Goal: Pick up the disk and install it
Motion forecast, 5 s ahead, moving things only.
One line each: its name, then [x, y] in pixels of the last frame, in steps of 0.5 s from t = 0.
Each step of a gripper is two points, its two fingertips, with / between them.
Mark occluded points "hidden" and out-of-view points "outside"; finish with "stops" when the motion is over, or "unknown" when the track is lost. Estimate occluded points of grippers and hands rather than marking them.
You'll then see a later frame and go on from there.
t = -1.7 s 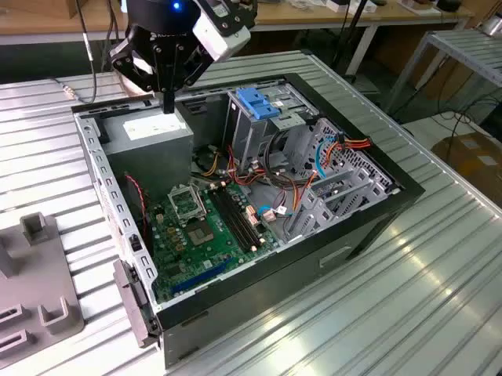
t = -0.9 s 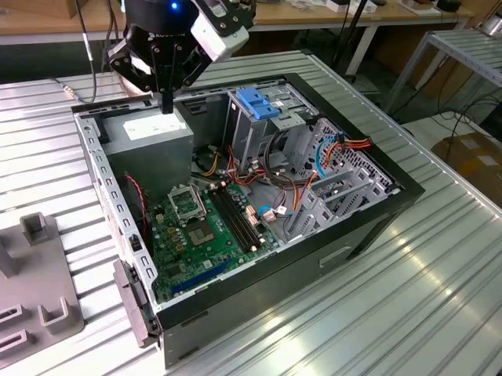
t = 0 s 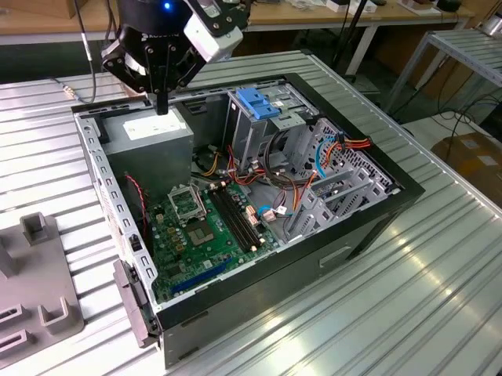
gripper: [162, 114]/[162, 114] [158, 115]/[158, 115] [156, 115]/[156, 116] [154, 116]/[154, 116] [152, 116]/[152, 116] [151, 117]/[150, 117] [148, 117]/[148, 117] [145, 118]/[144, 118] [142, 119]/[142, 119] [139, 119]/[138, 119] [136, 120]/[136, 120]

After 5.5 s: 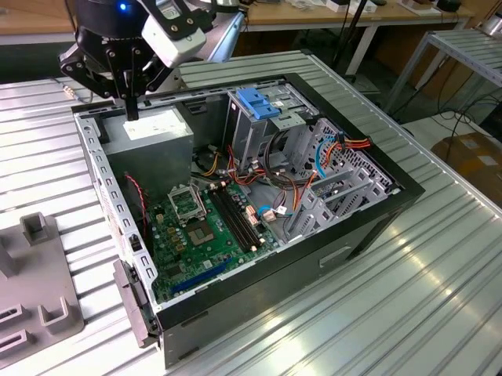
gripper: [132, 121]/[132, 121] [129, 121]/[129, 121] [126, 122]/[126, 122] [124, 122]/[124, 122] [121, 123]/[121, 123] [118, 124]/[118, 124] [115, 124]/[114, 124] [112, 125]/[112, 125] [109, 125]/[109, 125] [105, 126]/[105, 126] [103, 127]/[103, 127]

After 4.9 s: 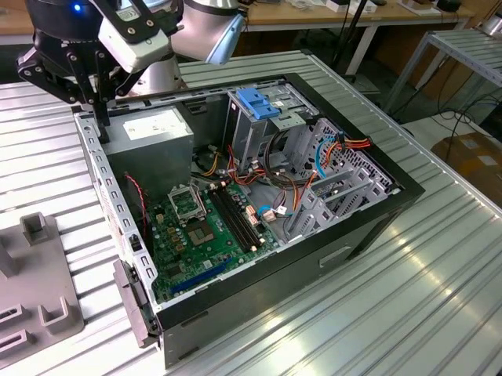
gripper: [104, 127]/[104, 127] [101, 127]/[101, 127] [99, 128]/[99, 128] [97, 128]/[96, 128] [93, 129]/[93, 129] [90, 129]/[90, 129] [86, 130]/[86, 130] [83, 131]/[83, 131] [79, 132]/[79, 132] [76, 132]/[76, 132] [74, 133]/[73, 133]

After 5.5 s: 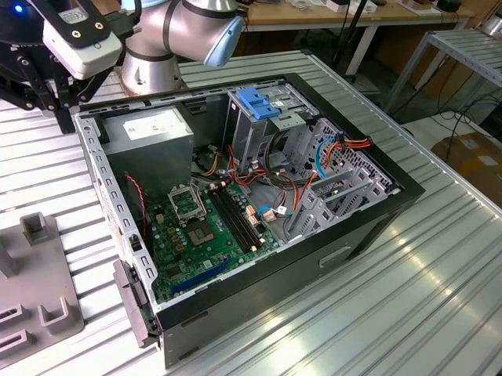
gripper: [70, 134]/[70, 134] [66, 135]/[66, 135] [63, 135]/[63, 135] [60, 136]/[60, 136] [56, 137]/[55, 137] [51, 138]/[50, 138] [46, 139]/[45, 139] [42, 140]/[41, 140] stops

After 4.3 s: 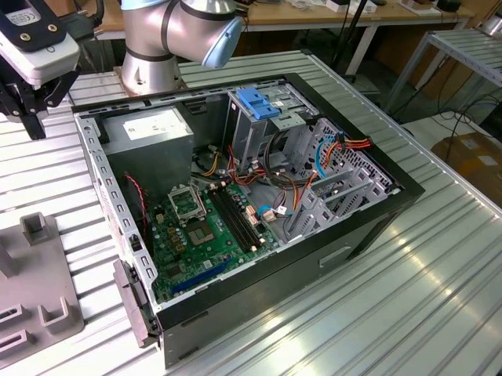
gripper: [39, 140]/[39, 140] [39, 140]/[39, 140] [36, 141]/[36, 141] [31, 142]/[31, 142] [24, 143]/[24, 144] [19, 145]/[19, 145] [12, 146]/[12, 146] [7, 147]/[7, 147] [3, 148]/[3, 148] outside outside

